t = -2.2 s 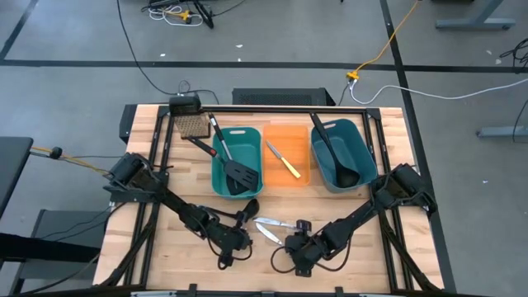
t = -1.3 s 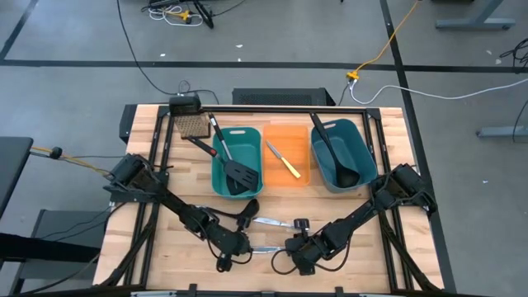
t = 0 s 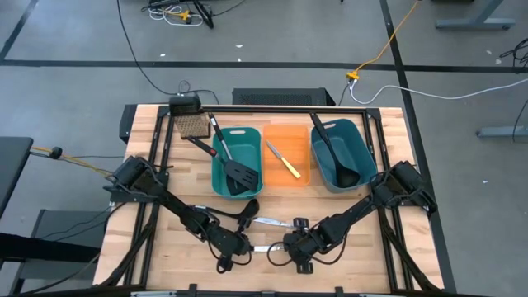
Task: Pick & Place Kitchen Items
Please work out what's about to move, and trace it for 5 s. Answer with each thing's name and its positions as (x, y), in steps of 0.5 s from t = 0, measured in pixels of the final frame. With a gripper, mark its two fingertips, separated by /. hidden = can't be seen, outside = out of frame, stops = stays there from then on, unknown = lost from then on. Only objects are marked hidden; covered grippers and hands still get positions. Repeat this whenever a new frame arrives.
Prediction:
robot's right gripper: (296, 255)/(295, 246) (297, 254)/(297, 245) (297, 253)/(296, 244) (301, 255)/(301, 247) (309, 258)/(309, 251) (313, 258)/(313, 252) (311, 255)/(311, 251) (308, 253)/(308, 249) (307, 252)/(307, 249) (306, 251)/(306, 248) (304, 249)/(304, 246)

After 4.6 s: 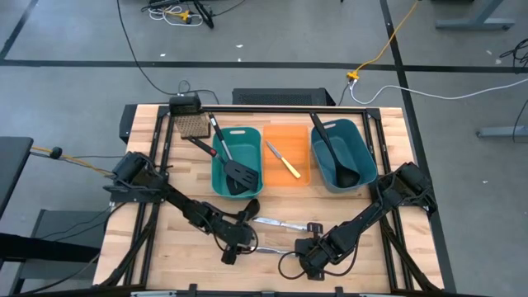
silver table knife: (275, 251) (278, 249) (282, 247) (282, 246) (281, 245) (281, 246) (281, 247) (281, 247) (283, 235) (300, 214) (317, 192)
robot's left gripper: (254, 240)/(251, 250) (252, 243)/(250, 250) (252, 244)/(252, 245) (251, 243)/(251, 244) (251, 243)/(251, 244) (251, 242)/(249, 246) (233, 228)/(233, 229) (215, 199)/(215, 199) stops
robot's right gripper: (306, 251)/(306, 248) (304, 249)/(304, 246) (304, 249)/(304, 246) (303, 249)/(303, 245) (302, 246)/(302, 245) (303, 247)/(303, 246) (303, 247)/(303, 246) (300, 248)/(300, 246) (291, 236)/(291, 235) (299, 215)/(299, 214) (320, 191)/(320, 190)

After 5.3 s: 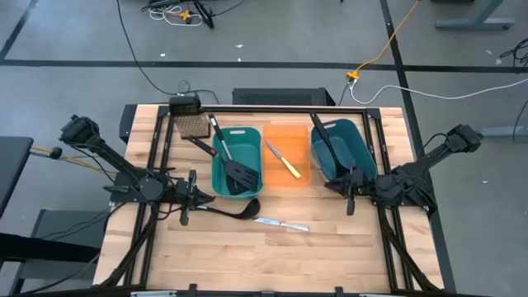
silver table knife: (328, 179) (322, 153) (298, 148) (289, 148) (286, 152) stops
robot's right gripper: (325, 184)/(325, 183) (324, 168)/(325, 167) (310, 165)/(310, 165) (302, 168)/(303, 168) (300, 168)/(300, 168) (297, 170)/(298, 169) (294, 170)/(295, 169) (294, 170)/(295, 169) (292, 166)/(295, 163) (286, 148)/(287, 146) (321, 143)/(321, 142)

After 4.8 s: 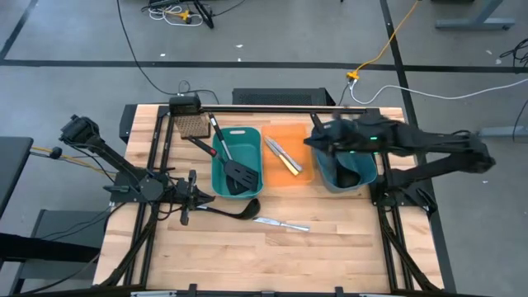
robot's left gripper: (215, 199)/(215, 200) (215, 199)/(215, 200) (215, 199)/(215, 200) (215, 199)/(215, 200) (215, 201)/(215, 202) (210, 200)/(210, 201) (199, 213)/(199, 217) (200, 202)/(200, 218) (203, 200)/(204, 215) (203, 201)/(203, 215) (203, 205)/(203, 209)
robot's right gripper: (303, 140)/(303, 140) (344, 151)/(344, 151) (345, 166)/(345, 166) (343, 166)/(343, 166) (336, 172)/(336, 172) stops

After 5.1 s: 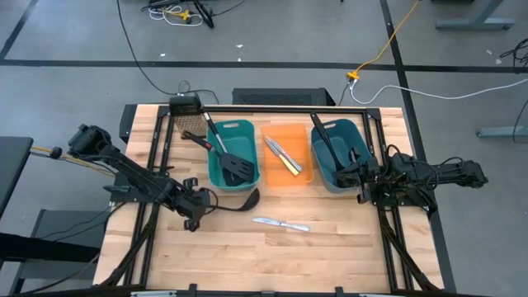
black ladle: (227, 205) (231, 220) (223, 200) (210, 180) (198, 172) (189, 152) (181, 129) (175, 111) (192, 114) (219, 123) (227, 127)
robot's left gripper: (203, 205)/(203, 209) (206, 212)/(206, 217) (207, 201)/(206, 206) (196, 177)/(197, 182) (193, 181)/(193, 186) (193, 166)/(193, 171) (189, 154)/(190, 158) (171, 120)/(174, 124) (172, 115)/(176, 119) (188, 115)/(189, 118) (197, 116)/(196, 119)

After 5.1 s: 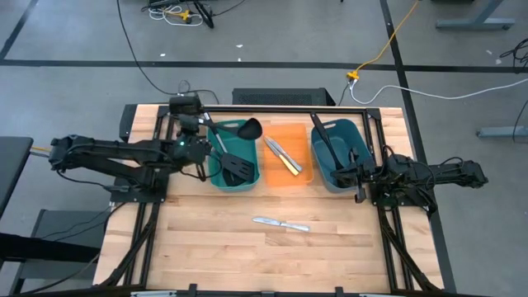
black ladle: (229, 128) (230, 137) (231, 146) (233, 152) (235, 158) stops
robot's left gripper: (198, 117)/(197, 120) (201, 120)/(200, 122) (208, 119)/(205, 121) (215, 126)/(213, 128) (222, 134)/(219, 136) (224, 139)/(221, 141) (224, 137)/(219, 140) (221, 133)/(218, 135) (223, 135)/(220, 136) (205, 150)/(205, 150) (195, 167)/(195, 167)

